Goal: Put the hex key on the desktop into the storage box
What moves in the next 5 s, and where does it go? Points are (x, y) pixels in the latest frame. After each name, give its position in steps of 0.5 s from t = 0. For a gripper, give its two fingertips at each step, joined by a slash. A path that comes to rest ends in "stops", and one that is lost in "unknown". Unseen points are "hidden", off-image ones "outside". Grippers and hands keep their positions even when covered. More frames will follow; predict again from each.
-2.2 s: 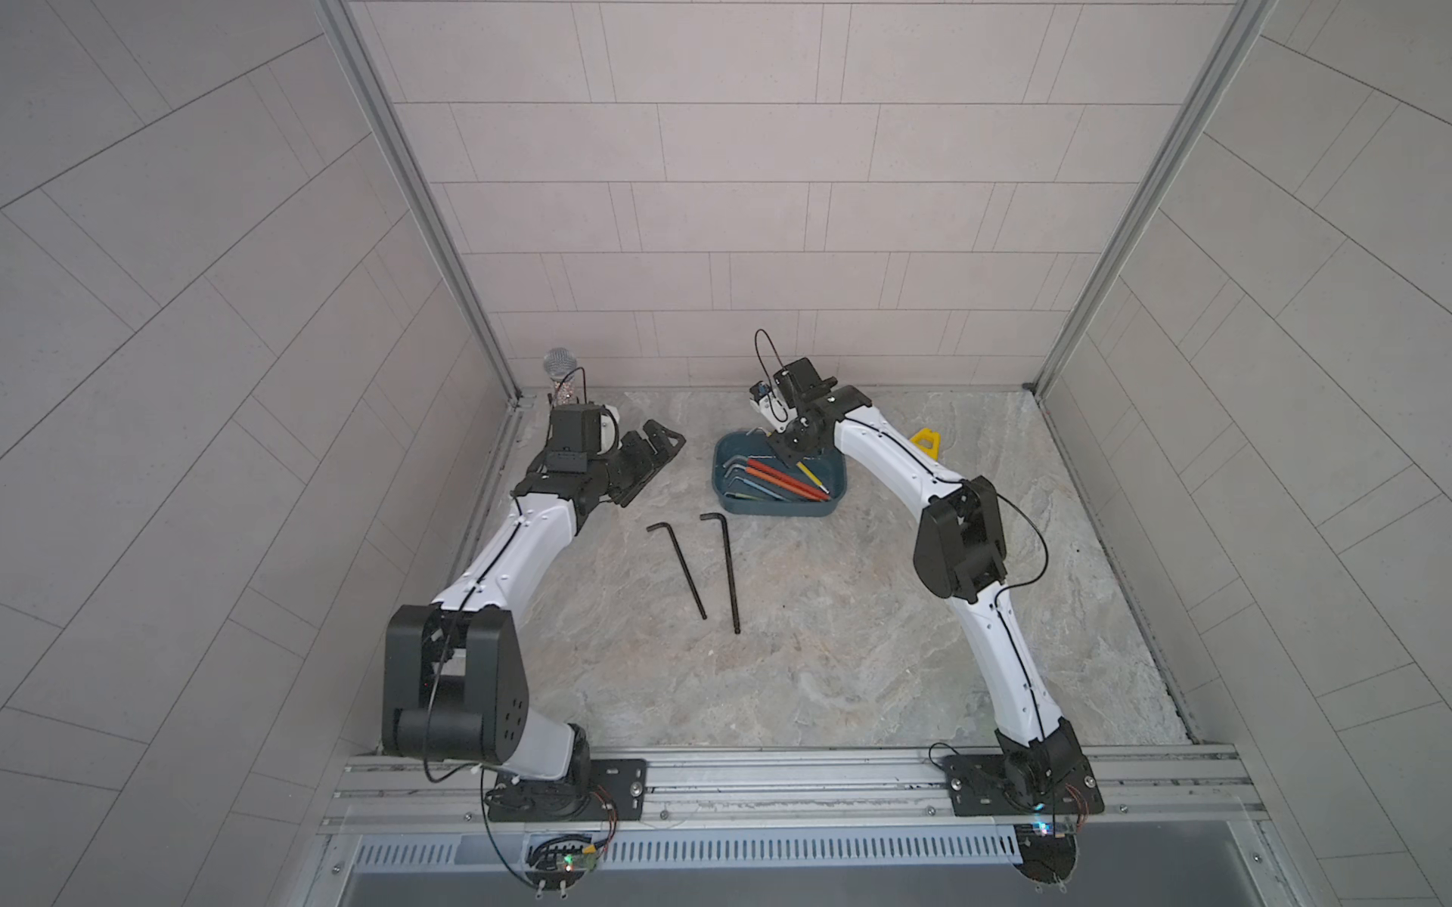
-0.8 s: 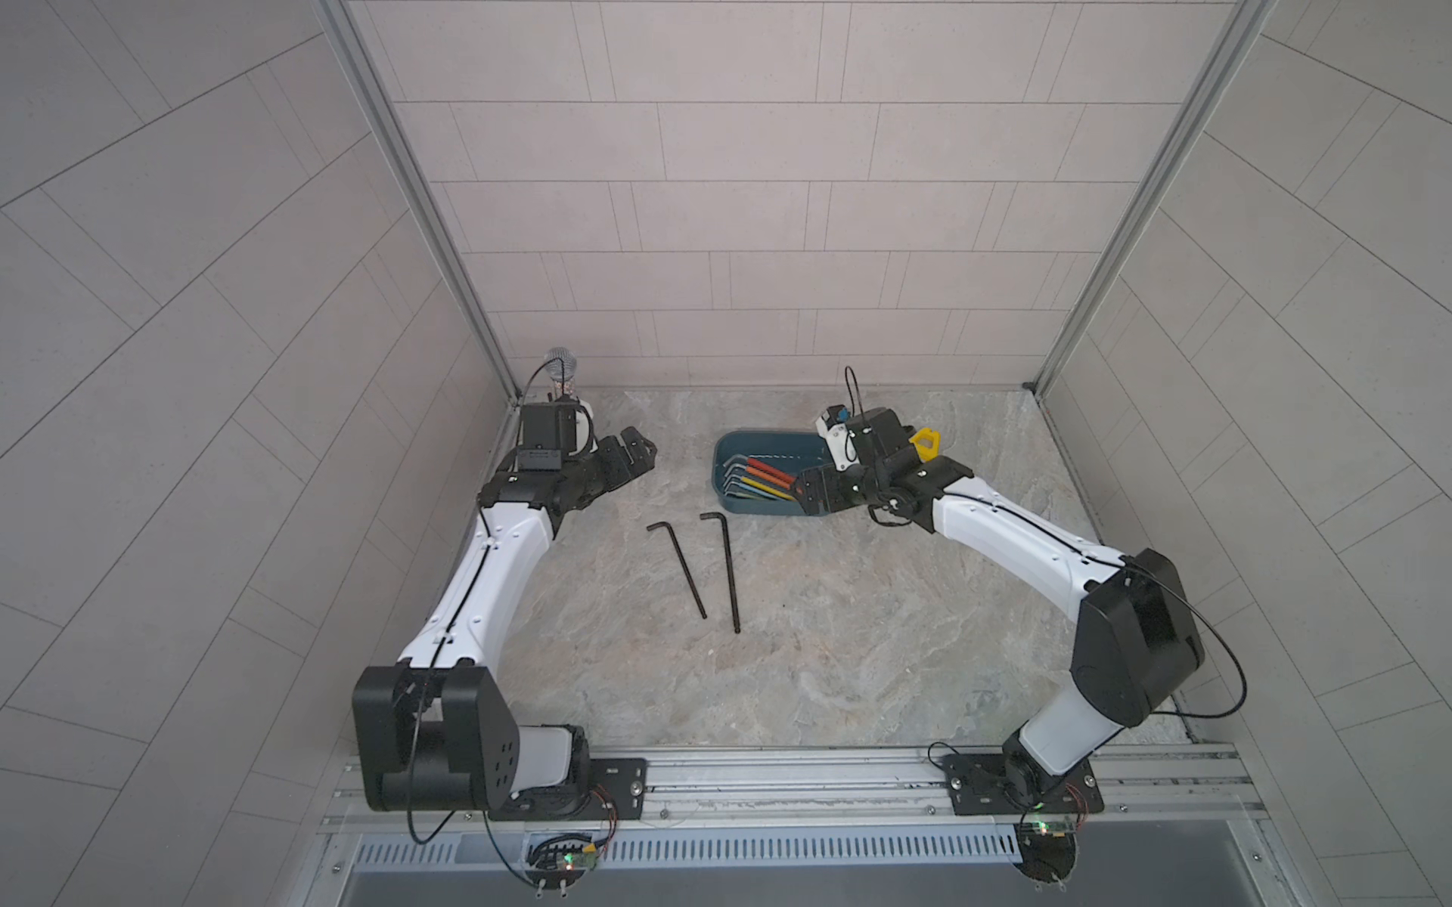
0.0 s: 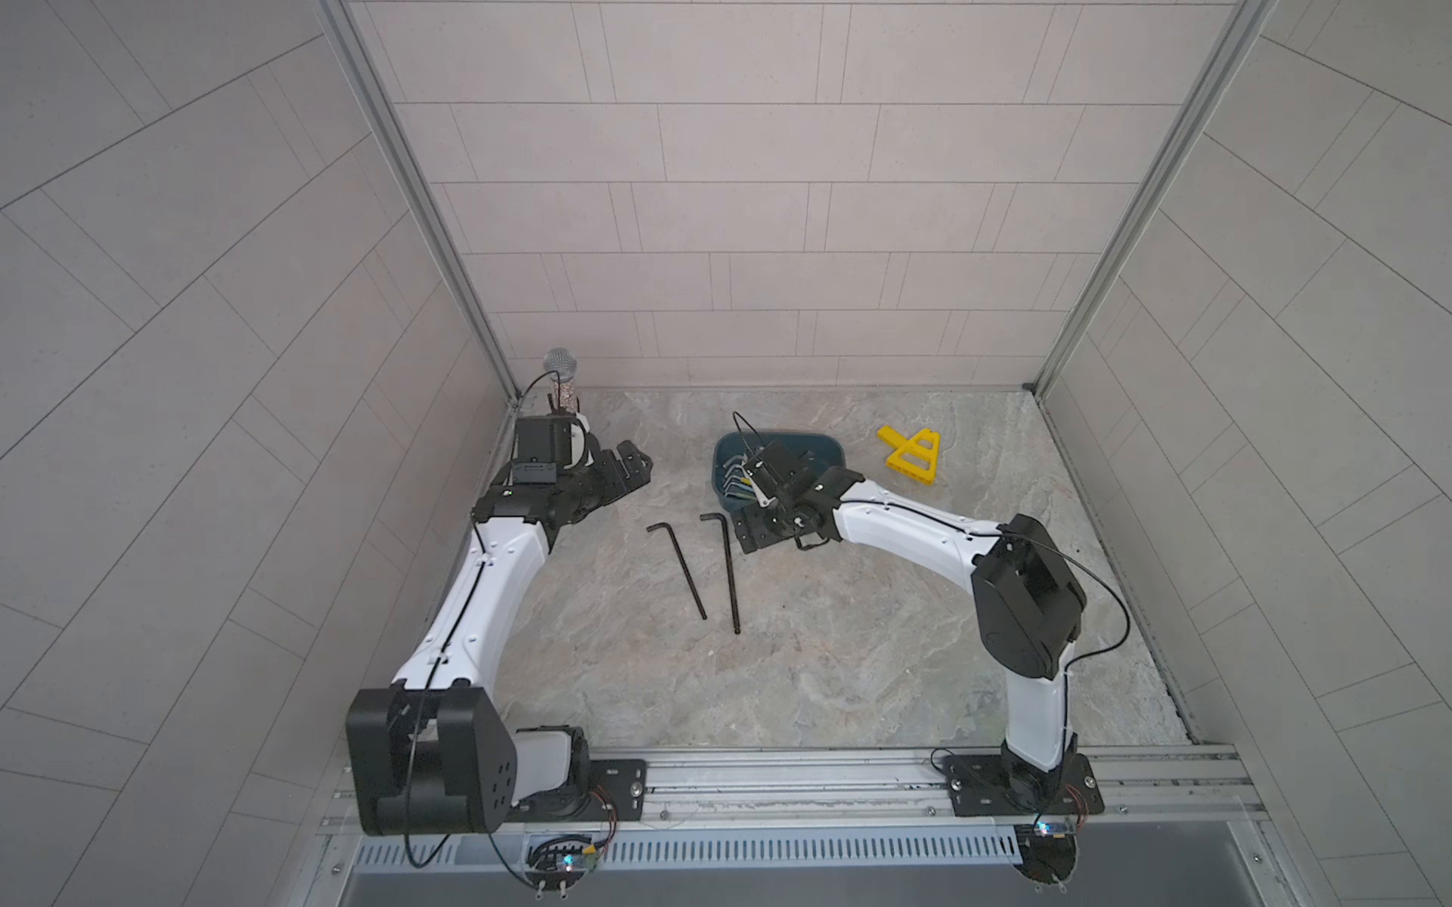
large black hex key: (726, 567) (726, 567) (726, 567) (726, 567) (726, 567) (737, 569) (754, 548) (761, 518) (768, 552) stops
right gripper: (746, 551)/(737, 522) (726, 562)/(738, 546) (716, 576)/(741, 567) (716, 582)/(743, 574) (715, 585)/(742, 578) (731, 585)/(742, 578) (748, 560)/(759, 553) (758, 524)/(769, 517) (760, 514)/(772, 507) (757, 558)/(778, 546) (755, 574)/(773, 559)

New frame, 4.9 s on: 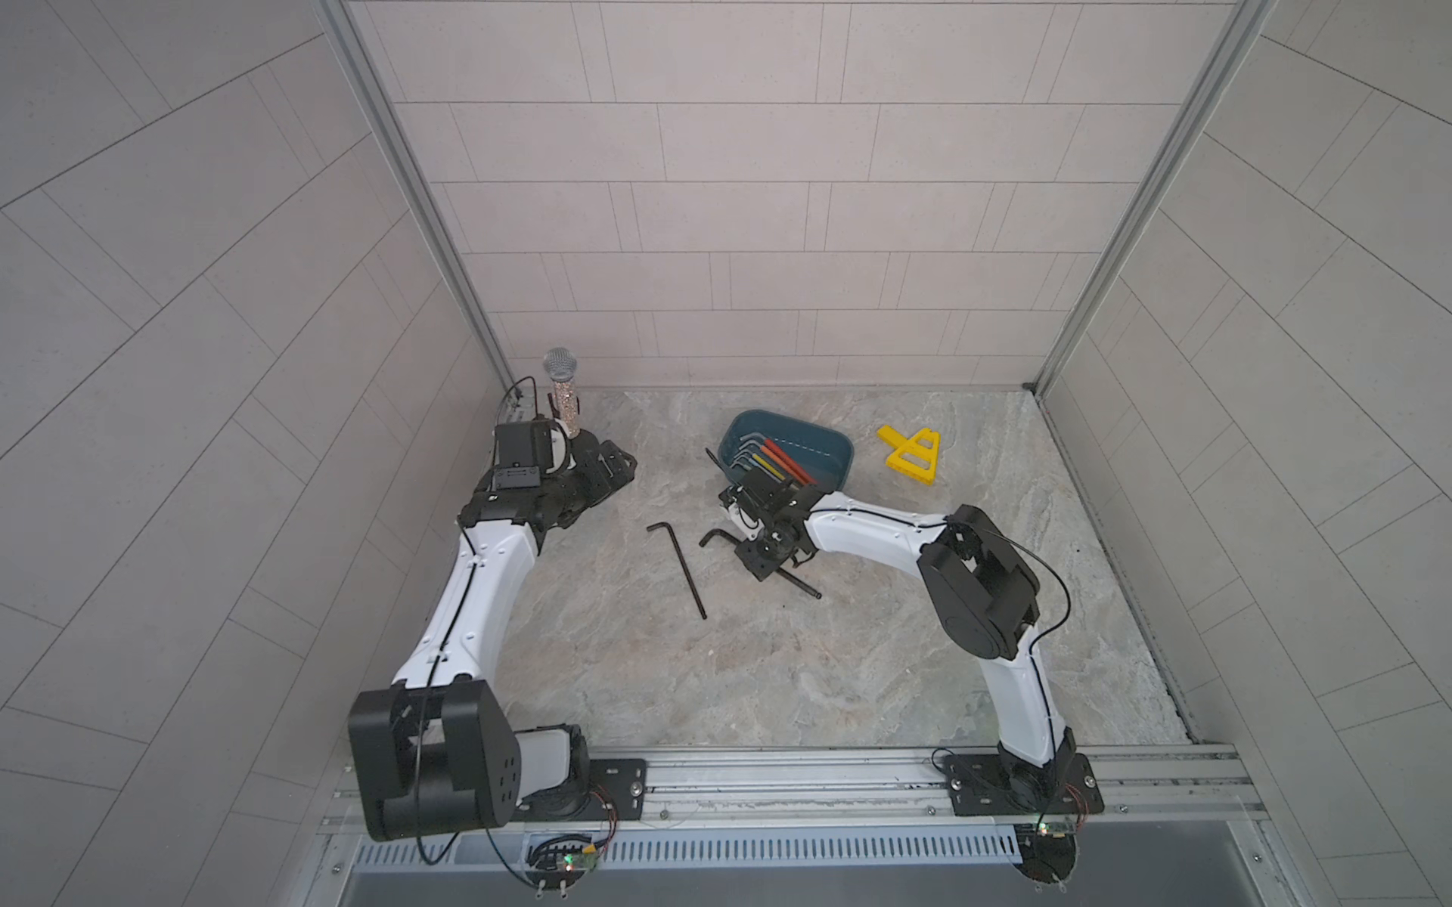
large black hex key: (762, 558) (758, 562) (762, 562) (770, 505) (780, 430) (787, 450) stops
right gripper: (755, 574)/(774, 558) (755, 574)/(767, 565) (758, 574)/(769, 565) (768, 517)/(779, 508) (788, 445)/(797, 438) (789, 456)/(799, 449) (787, 463)/(802, 454) (784, 449)/(807, 437) (702, 545)/(724, 534) (678, 578)/(701, 569) (682, 584)/(699, 575)

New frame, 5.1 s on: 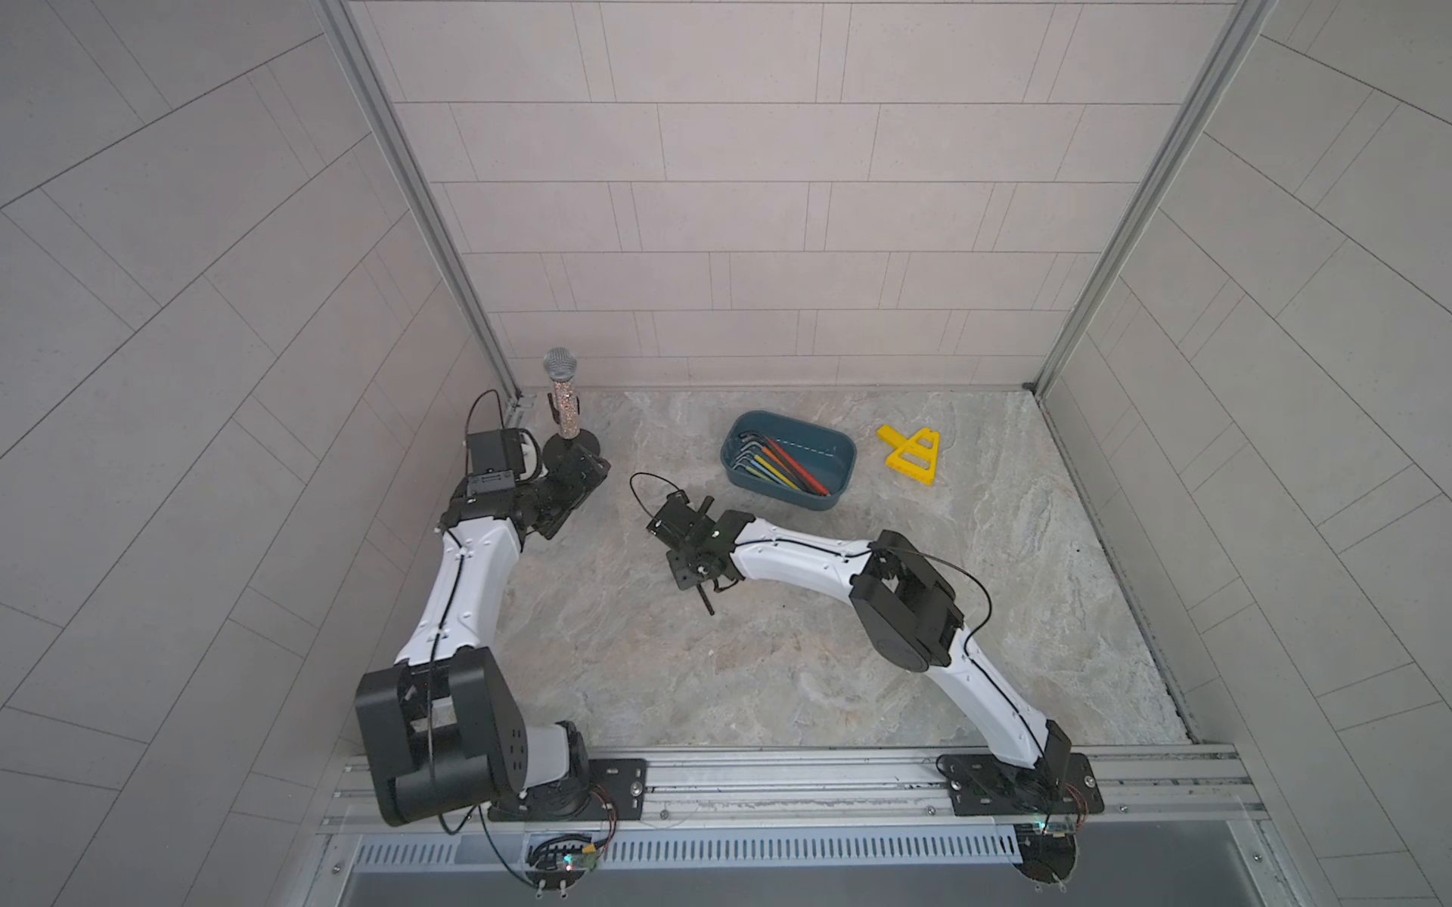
small black hex key: (687, 565) (692, 562) (704, 561) (733, 532) (768, 481) (789, 461) stops
left gripper: (588, 449)/(608, 465) (588, 449)/(608, 465) (588, 449)/(608, 465) (588, 449)/(609, 465) (588, 449)/(610, 465) (588, 449)/(610, 465) (574, 456)/(599, 478) (526, 509)/(563, 518) (501, 555)/(557, 532) (522, 537)/(597, 507) (534, 524)/(609, 503)
right gripper: (683, 585)/(699, 576) (687, 587)/(701, 578) (701, 588)/(715, 579) (732, 561)/(745, 552) (768, 503)/(780, 494) (789, 473)/(802, 465) (800, 457)/(815, 464) (861, 452)/(873, 487) (926, 503)/(961, 528) (938, 523)/(1021, 527) (951, 509)/(1032, 523)

